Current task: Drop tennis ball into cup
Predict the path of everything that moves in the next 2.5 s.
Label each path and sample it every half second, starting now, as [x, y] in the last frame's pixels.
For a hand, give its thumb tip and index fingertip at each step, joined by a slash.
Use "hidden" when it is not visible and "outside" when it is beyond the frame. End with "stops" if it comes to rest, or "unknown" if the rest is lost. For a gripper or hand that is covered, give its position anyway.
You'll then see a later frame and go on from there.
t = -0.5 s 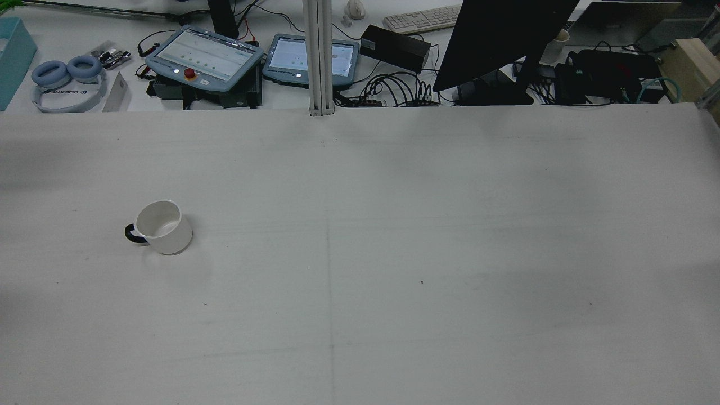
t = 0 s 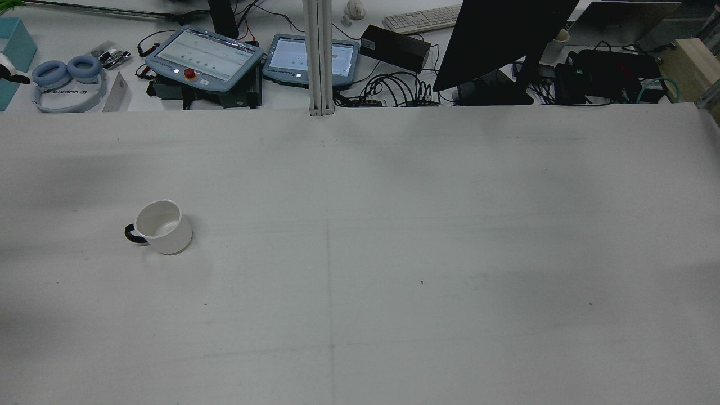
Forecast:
yellow tennis ball: hidden [100, 173] [118, 188] [149, 214] [160, 226] [161, 227]
robot hand: outside [117, 190]/[125, 177] [129, 198]/[143, 184] [150, 211]/[174, 198] [133, 187]/[164, 176] [76, 136]/[114, 132]

